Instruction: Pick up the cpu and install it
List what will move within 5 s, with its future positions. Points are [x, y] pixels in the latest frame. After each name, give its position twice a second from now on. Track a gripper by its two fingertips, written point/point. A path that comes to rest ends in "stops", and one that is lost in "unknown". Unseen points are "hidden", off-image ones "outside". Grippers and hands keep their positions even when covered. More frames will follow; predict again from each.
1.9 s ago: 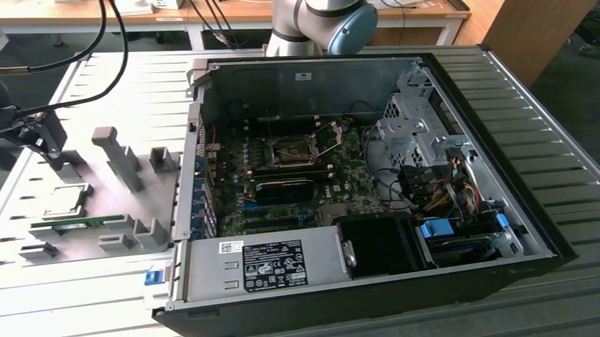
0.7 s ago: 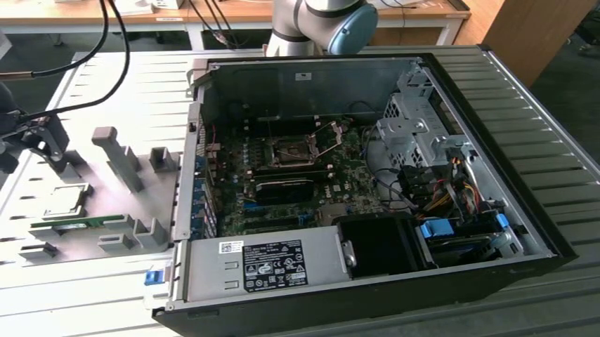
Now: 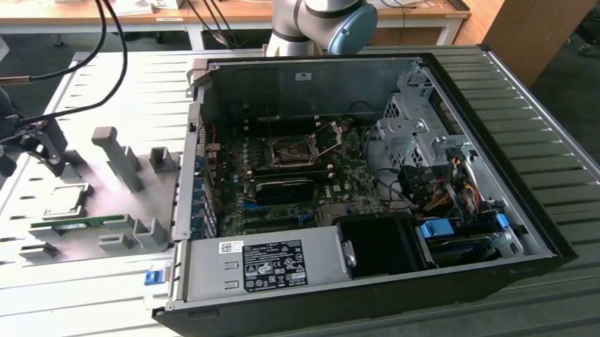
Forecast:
gripper: [66, 184]/[23, 186] [67, 188]/[25, 190] [65, 189]/[23, 192] [66, 189]/[24, 192] [66, 190]/[24, 192] [69, 191]/[27, 193] [71, 192]/[29, 195] [73, 194]/[32, 196] [74, 195]/[34, 197] stops

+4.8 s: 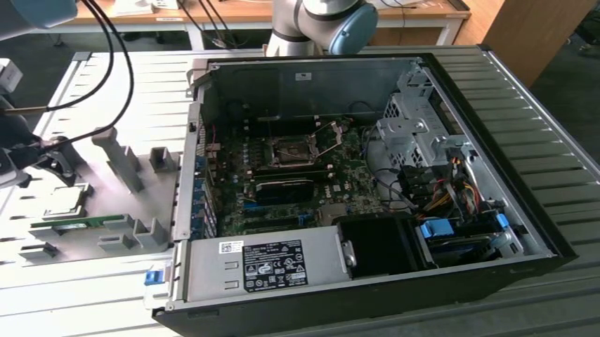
gripper: [77, 195]/[37, 198] [79, 195]/[39, 197] [80, 196]/[40, 198] [81, 197]/[41, 199] [82, 197]/[42, 200] [82, 200]/[42, 202] [83, 202]/[43, 204] stops

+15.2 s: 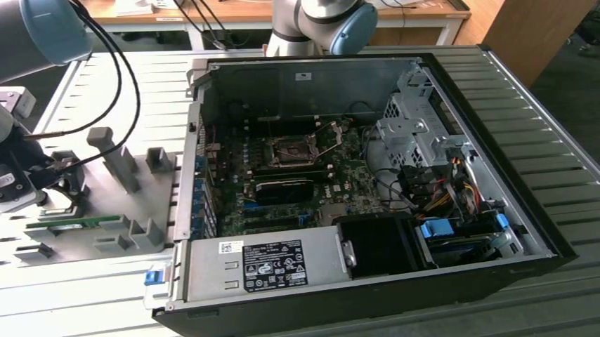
silver square CPU: [58, 199] [56, 196] [54, 195] [52, 194] [52, 193] [51, 193] stops
gripper: [83, 212]/[55, 215] [81, 210]/[52, 212] [79, 208]/[50, 210] [78, 207]/[49, 209] [77, 206]/[48, 209] [76, 205]/[47, 208] stops

